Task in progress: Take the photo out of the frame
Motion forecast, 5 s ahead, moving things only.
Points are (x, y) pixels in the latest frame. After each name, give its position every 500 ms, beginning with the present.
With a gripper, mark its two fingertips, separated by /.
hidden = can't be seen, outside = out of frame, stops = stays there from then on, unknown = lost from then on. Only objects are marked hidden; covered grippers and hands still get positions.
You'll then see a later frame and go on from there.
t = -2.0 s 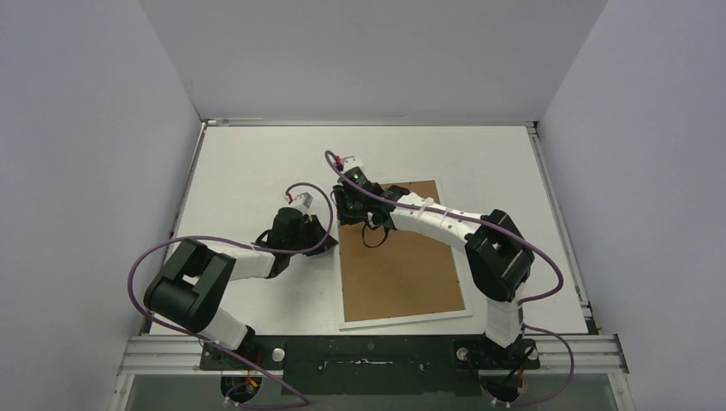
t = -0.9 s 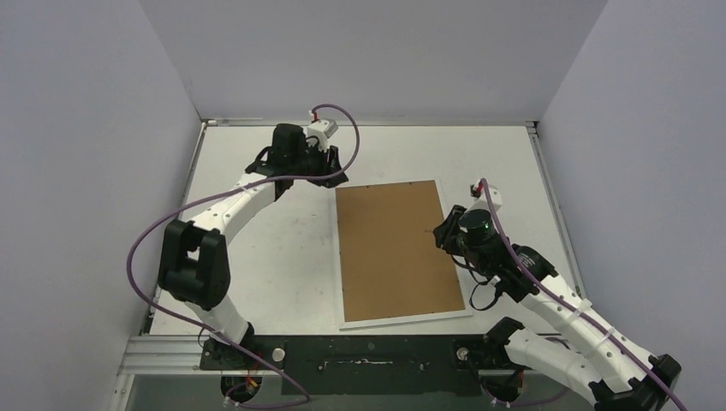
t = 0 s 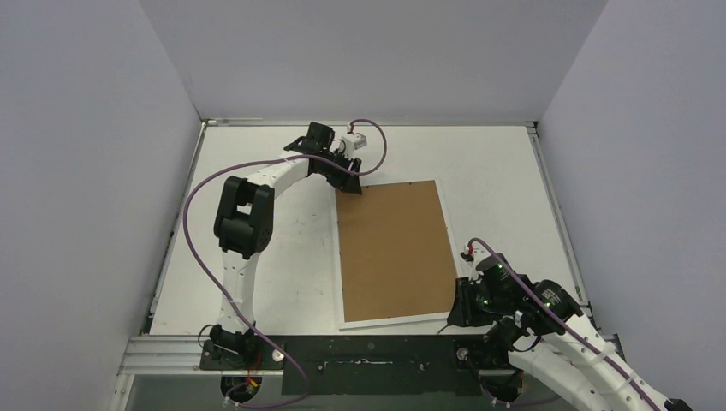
white picture frame with brown backing: (396, 250) (396, 250) (395, 250) (394, 250) (394, 254) (395, 257) (395, 260) (396, 263) (393, 266) (390, 268) (387, 270)
blue and red screwdriver: (453, 319) (459, 312) (462, 309) hidden hidden hidden hidden hidden hidden hidden (429, 248)
robot's left gripper: (354, 184)/(361, 189) (358, 178)/(366, 187) (356, 182)/(364, 191) (349, 186)/(356, 194) (337, 196)/(344, 200) (323, 216)/(332, 218) (318, 239)/(326, 239) (314, 253)/(322, 253) (310, 258)/(318, 258) (307, 263)/(317, 262) (302, 271)/(311, 270)
robot's right gripper: (449, 320)/(454, 320) (454, 312)/(459, 312) (457, 307)/(463, 307) (462, 303)/(468, 304) (466, 296)/(472, 297) (472, 285)/(478, 286) (475, 278)/(481, 279) (476, 273)/(482, 274) (474, 270)/(480, 271) (472, 247)/(478, 248) (415, 250)/(420, 251)

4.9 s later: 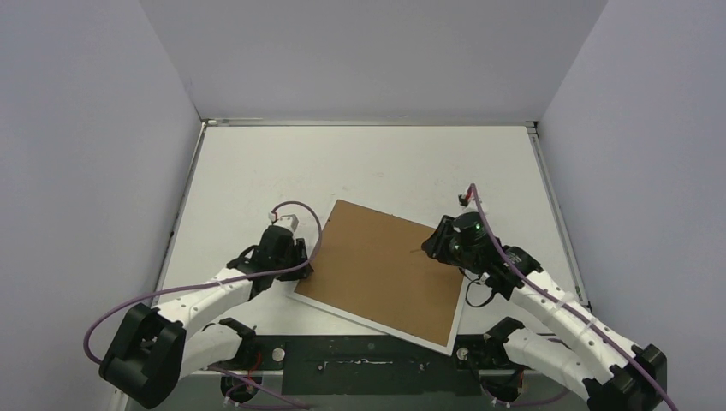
white picture frame with brown backing: (387, 270) (384, 272) (382, 273) (381, 270) (380, 267) (384, 256) stops
blue and red screwdriver: (429, 248) hidden hidden hidden hidden hidden (442, 215) (381, 244) (336, 267) stops
robot's left gripper: (303, 271)/(312, 270) (296, 280)/(303, 277) (296, 280)/(304, 277) (296, 280)/(305, 276) (295, 279)/(305, 275) (306, 287)/(315, 283) (305, 296)/(313, 293) stops
robot's right gripper: (424, 246)/(429, 247) (410, 259)/(415, 260) (473, 248)/(479, 251) (468, 259)/(473, 261) (463, 242)/(468, 244) (462, 225)/(467, 227) (433, 213)/(437, 215) (352, 257)/(356, 257) (332, 267)/(336, 267) stops

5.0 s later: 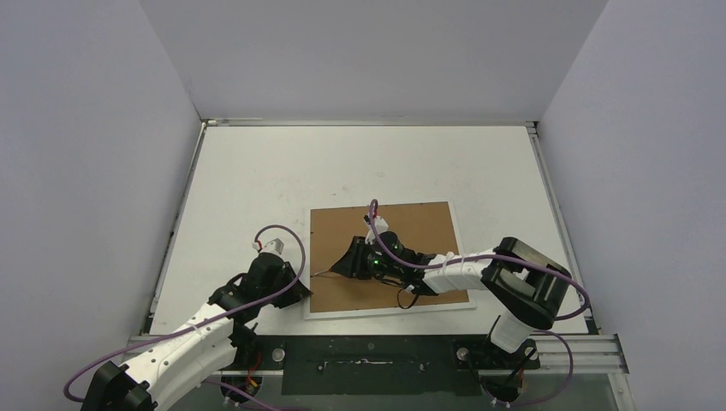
white picture frame with brown backing: (385, 257) (385, 257) (385, 257) (382, 254) (380, 252) (376, 247) stops
blue and red screwdriver: (334, 270) (333, 270) (332, 270) (332, 269) (330, 267) (324, 264) (318, 261) hidden hidden (341, 257) (331, 260)
robot's left gripper: (306, 294)/(308, 293) (306, 294)/(308, 293) (306, 293)/(308, 293) (305, 292)/(307, 291) (305, 291)/(307, 290) (303, 287)/(305, 287) (303, 287)/(305, 286) (303, 287)/(305, 287) (301, 290)/(310, 286) (289, 290)/(308, 282) (279, 277)/(297, 263)
robot's right gripper: (333, 269)/(337, 269) (334, 268)/(338, 268) (333, 268)/(336, 269) (333, 267)/(336, 268) (331, 265)/(333, 266) (321, 260)/(325, 260) (312, 261)/(317, 259) (307, 263)/(311, 261) (315, 264)/(320, 262) (337, 254)/(342, 253) (330, 261)/(334, 260)

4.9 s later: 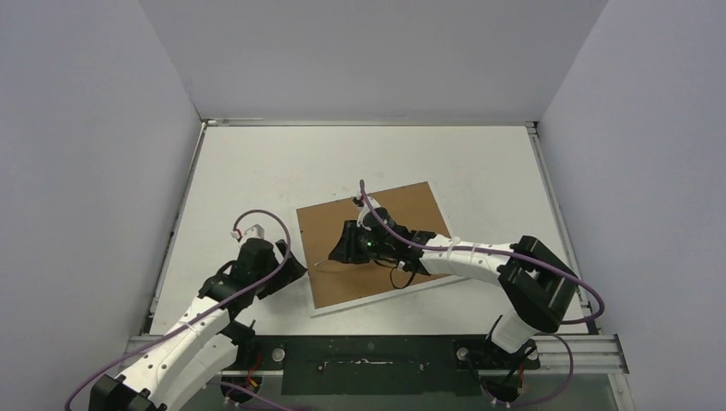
white picture frame with brown backing: (375, 244) (375, 244) (374, 245) (372, 246) (384, 247) (394, 247) (403, 247) (410, 246) stops
blue and red screwdriver: (332, 259) (328, 264) (323, 265) hidden hidden hidden hidden (372, 236) (364, 229) stops
robot's left gripper: (281, 282)/(304, 269) (285, 269)/(301, 257) (293, 264)/(302, 257) (299, 264)/(301, 262) (307, 261)/(310, 260) (323, 262)/(325, 262) (336, 266)/(337, 265) (335, 266)/(336, 266) (336, 266)/(336, 266) (333, 263)/(343, 259) (340, 260)/(343, 259)
robot's right gripper: (331, 256)/(335, 256) (325, 262)/(329, 262) (321, 262)/(325, 262) (311, 269)/(316, 268) (317, 270)/(322, 268) (372, 250)/(376, 250) (384, 235)/(388, 236) (370, 234)/(373, 235) (363, 227)/(366, 228) stops

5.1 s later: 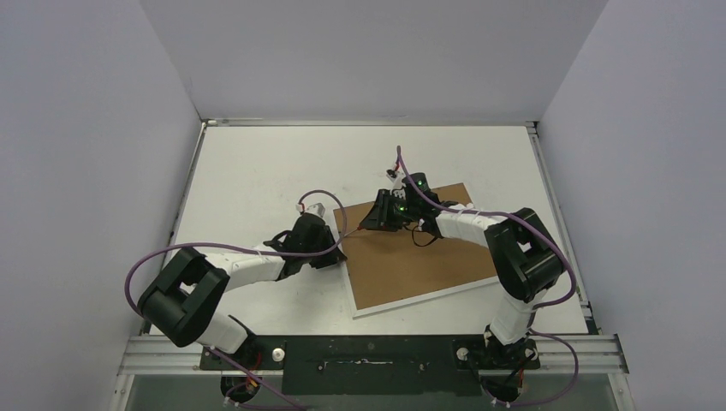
blue and red screwdriver: (363, 228) (363, 224) (362, 224) (360, 222) (358, 221) (355, 220) (351, 219) hidden hidden hidden hidden
robot's left gripper: (340, 260)/(343, 259) (341, 259)/(343, 259) (341, 259)/(343, 259) (341, 260)/(344, 259) (343, 258)/(345, 257) (342, 258)/(345, 258) (342, 258)/(345, 258) (342, 259)/(344, 258) (342, 259)/(344, 258) (342, 258)/(344, 257) (327, 272)/(338, 270)
robot's right gripper: (361, 225)/(365, 225) (362, 220)/(365, 221) (361, 220)/(364, 221) (360, 219)/(362, 219) (358, 217)/(360, 217) (355, 218)/(358, 216) (346, 218)/(349, 216) (339, 222)/(342, 218) (336, 225)/(340, 221) (342, 228)/(346, 225) (482, 201)/(488, 203)

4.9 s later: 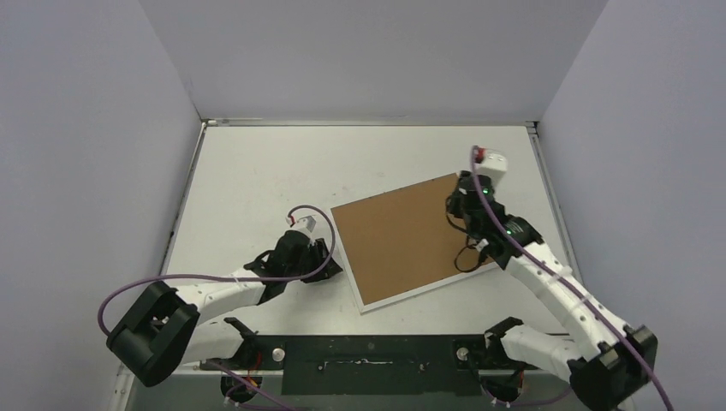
white picture frame with brown backing: (412, 237) (405, 238) (398, 238) (380, 240) (380, 240) (380, 240) (380, 240) (380, 240) (380, 240) (380, 243) (370, 246)
blue and red screwdriver: hidden hidden (496, 234) (489, 228) (485, 233) (481, 238) stops
robot's left gripper: (330, 270)/(340, 268) (309, 267)/(325, 263) (305, 268)/(321, 264) (297, 266)/(314, 262) (294, 266)/(312, 261) (297, 267)/(314, 262) (299, 260)/(316, 255) (308, 203)/(328, 205) (311, 178)/(328, 179) (318, 193)/(332, 191) (302, 215)/(317, 213)
robot's right gripper: (455, 194)/(460, 195) (519, 234)/(523, 238) (500, 230)/(504, 233) (486, 227)/(490, 230) (492, 221)/(495, 225) (482, 242)/(488, 250) (481, 241)/(491, 250) (463, 242)/(477, 252) (451, 272)/(467, 288) (441, 273)/(458, 290) (416, 269)/(437, 280)

